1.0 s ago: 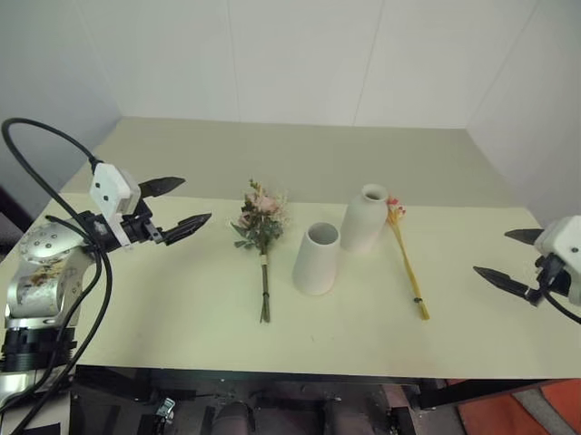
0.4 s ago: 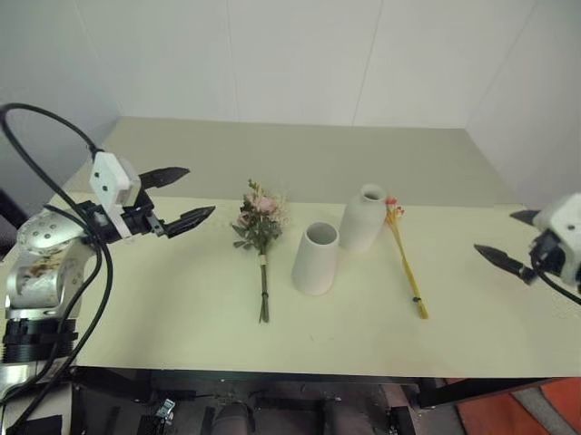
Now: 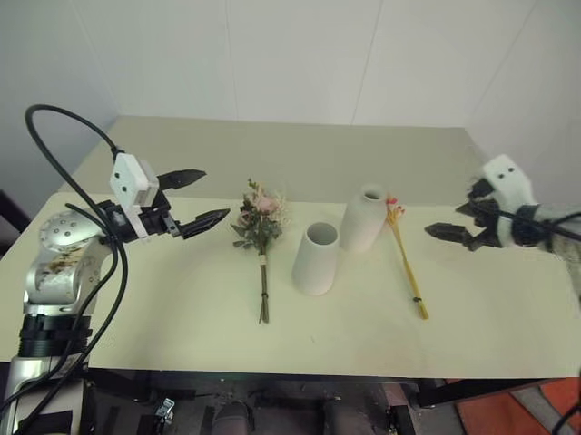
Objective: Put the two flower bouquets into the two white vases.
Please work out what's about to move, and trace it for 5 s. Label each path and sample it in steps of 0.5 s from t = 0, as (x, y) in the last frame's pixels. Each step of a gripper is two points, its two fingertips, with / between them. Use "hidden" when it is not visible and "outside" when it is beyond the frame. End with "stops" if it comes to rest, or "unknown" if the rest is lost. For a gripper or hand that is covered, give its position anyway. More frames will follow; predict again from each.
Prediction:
yellow wheat bouquet with pink blossoms: (403, 249) (403, 249) (404, 247) (436, 117) (437, 52) (408, 95) (379, 139) (382, 140) (386, 141) (395, 142) (400, 142)
pink rose bouquet with green leaves: (261, 236) (261, 236) (258, 236) (258, 236) (258, 236) (258, 236) (258, 236) (258, 236) (259, 236) (266, 236) (279, 219)
left gripper: (207, 173)/(231, 209) (218, 182)/(240, 220) (216, 187)/(238, 225) (220, 184)/(240, 223) (221, 184)/(240, 224) (220, 188)/(239, 227) (220, 192)/(238, 230) (240, 210)/(261, 237) (249, 245)/(276, 253) (253, 254)/(276, 257) (267, 243)/(277, 246)
right gripper: (455, 209)/(424, 228) (411, 206)/(391, 248) (398, 212)/(394, 248) (429, 116)/(422, 128) (430, 72)/(419, 70) (412, 102)/(396, 103) (395, 132)/(372, 136) (428, 158)/(398, 170) (459, 183)/(423, 200) (483, 221)/(448, 246) (505, 255)/(473, 285)

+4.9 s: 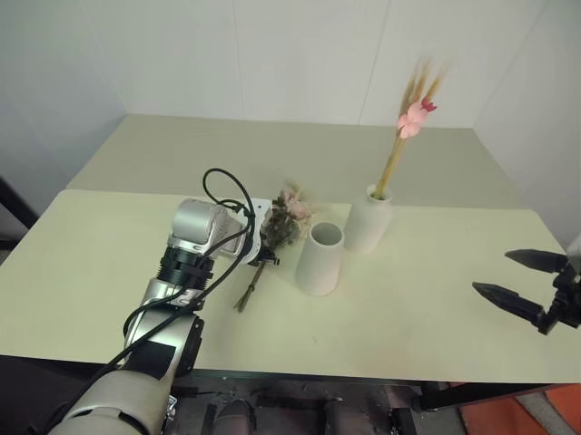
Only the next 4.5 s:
pink rose bouquet with green leaves: (276, 236) (290, 151) (303, 67) (315, 70) (330, 92) (340, 116) (309, 156) (305, 167) (303, 174) (306, 177)
left gripper: (261, 256)/(271, 260) (290, 188)/(298, 190) (318, 119)/(325, 120) (328, 123)/(335, 126) (335, 147)/(343, 151) (337, 169)/(350, 177) (303, 192)/(330, 224) (232, 185)/(248, 223) (179, 182)/(198, 219) (175, 183)/(196, 220)
right gripper: (504, 254)/(472, 284) (507, 261)/(475, 291) (510, 269)/(477, 298) (509, 272)/(475, 302) (509, 271)/(475, 303) (507, 272)/(474, 305) (509, 271)/(476, 304) (514, 263)/(483, 301) (520, 251)/(492, 289) (522, 252)/(495, 290)

